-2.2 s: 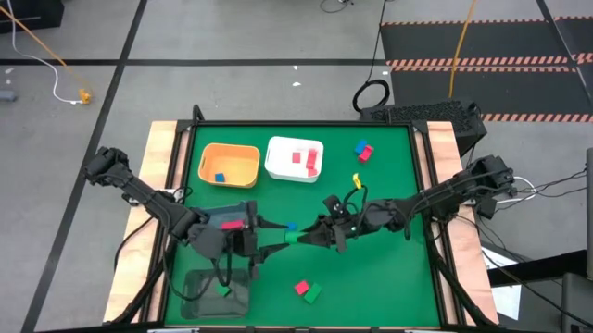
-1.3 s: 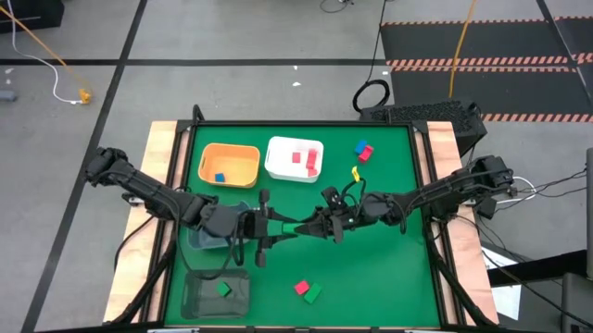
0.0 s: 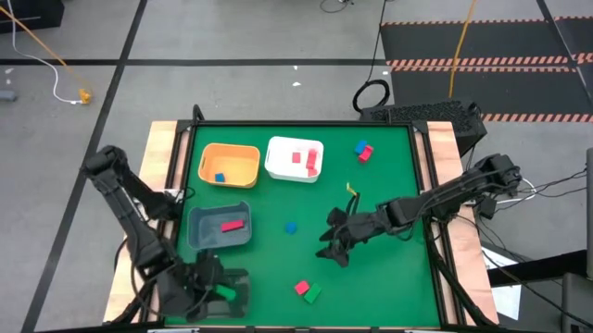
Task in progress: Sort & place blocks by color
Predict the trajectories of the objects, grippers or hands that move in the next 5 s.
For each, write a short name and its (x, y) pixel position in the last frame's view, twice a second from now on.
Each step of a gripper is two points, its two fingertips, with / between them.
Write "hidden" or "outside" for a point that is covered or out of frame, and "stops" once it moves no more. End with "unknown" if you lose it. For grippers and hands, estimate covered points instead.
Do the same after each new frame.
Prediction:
robot's left gripper: (227, 288)/(226, 297) (220, 284)/(222, 296) (241, 278)/(244, 289) (268, 223)/(271, 234) (288, 173)/(291, 184) (278, 134)/(283, 143) (276, 132)/(281, 142) (265, 123)/(271, 133) (253, 119)/(258, 129) stops
robot's right gripper: (315, 255)/(319, 242) (325, 232)/(333, 218) (337, 199)/(350, 189) (352, 165)/(367, 158) (356, 160)/(370, 151) (354, 158)/(364, 152) (358, 161)/(365, 156) (355, 166)/(361, 162) (352, 162)/(364, 156) (347, 158)/(359, 153) (351, 157)/(355, 155)

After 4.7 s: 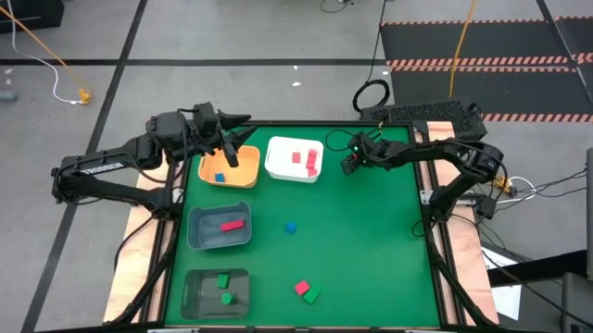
long red block: (359, 154) hidden hidden (330, 136) (324, 131) (311, 124) (297, 129) (291, 132) (285, 136) (275, 142) (252, 170)
robot's left gripper: (251, 116)/(257, 126) (251, 116)/(257, 126) (253, 124)/(259, 135) (271, 133)/(276, 145) (284, 120)/(289, 133) (292, 119)/(298, 136) (293, 120)/(299, 138) (293, 125)/(296, 134) (291, 126)/(295, 135) (277, 135)/(281, 143) (250, 170)/(254, 176)
robot's right gripper: (349, 159)/(359, 155) (352, 156)/(353, 156) (342, 154)/(343, 154) (328, 132)/(328, 132) (329, 127)/(329, 127) (314, 122)/(314, 122) (291, 127)/(291, 127) (290, 128)/(290, 128) (297, 136)/(293, 136) (306, 128)/(308, 128) (336, 137)/(346, 131)

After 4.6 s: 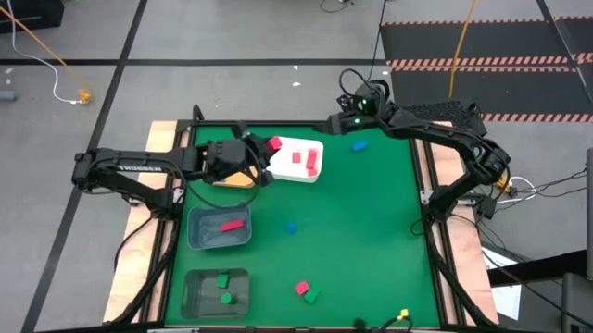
long red block: (273, 143) (247, 177) (221, 210) (216, 226) (222, 226) stops
robot's left gripper: (275, 139)/(279, 146) (242, 183)/(246, 188) (220, 217)/(224, 221) (213, 217)/(221, 223) (218, 223)/(229, 229) (241, 221)/(250, 226) (247, 219)/(255, 224) stops
robot's right gripper: (311, 127)/(316, 128) (339, 140)/(347, 131) (352, 156)/(353, 142) (357, 154)/(356, 139) (362, 150)/(359, 135) (360, 154)/(356, 140) (359, 154)/(356, 140) (354, 152)/(354, 138) (349, 154)/(353, 142) (353, 154)/(356, 144) (361, 155)/(363, 144)

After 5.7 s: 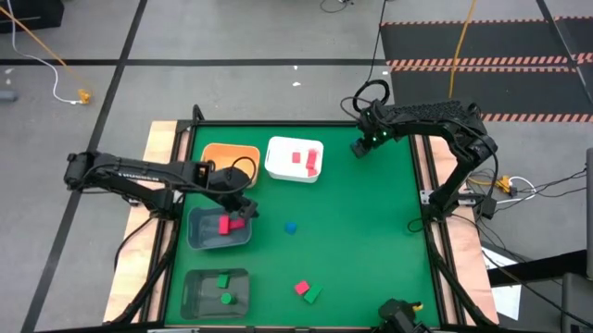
long blue block: hidden hidden (322, 145) (299, 153) (284, 159) (277, 163) (277, 165) (262, 166) (239, 166) (235, 171) (236, 173)
robot's left gripper: (250, 211)/(258, 215) (260, 190)/(267, 194) (276, 153)/(280, 152) (277, 156)/(281, 154) (276, 164)/(281, 163) (276, 167)/(279, 166) (276, 167)/(278, 167) (269, 159)/(270, 159) (233, 165)/(235, 165) (224, 168)/(229, 170) (236, 164)/(241, 167)
robot's right gripper: (357, 152)/(361, 149) (352, 147)/(356, 145) (319, 147)/(322, 142) (295, 158)/(297, 152) (276, 165)/(278, 158) (274, 170)/(276, 163) (276, 173)/(277, 164) (301, 176)/(302, 165) (307, 183)/(311, 175) (299, 186)/(303, 182) (298, 198)/(304, 192)

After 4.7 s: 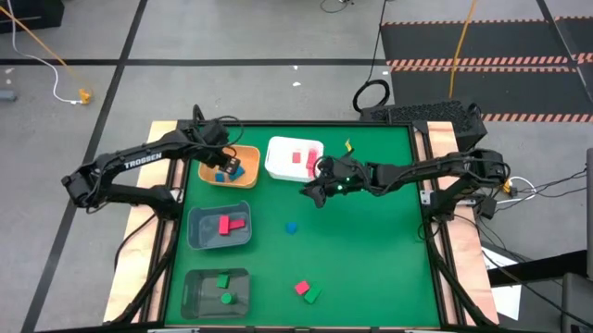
long green block: (313, 293) (313, 293) (313, 293) (313, 293) (313, 293) (313, 293) (313, 293) (313, 294) (312, 294) (311, 291) (314, 270)
robot's left gripper: (224, 163)/(230, 166) (244, 168)/(248, 171) (252, 180)/(254, 184) (269, 196)/(269, 200) (264, 231)/(260, 237) (257, 243)/(253, 251) (257, 242)/(253, 249) (259, 237)/(255, 244) (259, 237)/(255, 244) (259, 237)/(256, 243) (263, 229)/(261, 235)
robot's right gripper: (299, 191)/(303, 186) (299, 202)/(304, 196) (300, 232)/(303, 224) (315, 269)/(314, 256) (316, 300)/(313, 287) (309, 298)/(308, 286) (319, 304)/(313, 287) (319, 302)/(311, 285) (315, 304)/(308, 289) (314, 301)/(311, 294) (318, 280)/(315, 273)

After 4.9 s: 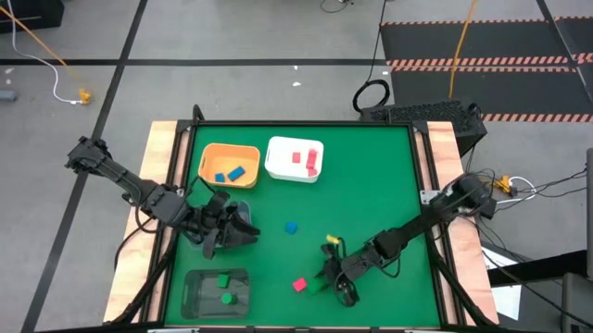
long green block: (317, 285) (305, 209) (298, 180) (301, 183) (301, 184) (303, 183) (302, 183) (302, 183) (302, 183) (302, 183) (295, 178)
robot's left gripper: (261, 233)/(258, 240) (270, 207)/(270, 214) (278, 183)/(280, 188) (291, 175)/(293, 178) (291, 171)/(294, 175) (292, 177)/(294, 180) (293, 178)/(299, 185) (302, 181)/(308, 185) (304, 181)/(306, 182) (304, 183)/(306, 184) (298, 176)/(300, 177)
robot's right gripper: (319, 293)/(316, 285) (305, 216)/(307, 208) (299, 184)/(301, 177) (299, 185)/(301, 177) (300, 189)/(302, 181) (301, 188)/(303, 180) (302, 187)/(304, 179) (301, 187)/(303, 178) (302, 188)/(304, 180) (303, 195)/(306, 182) (322, 195)/(326, 182)

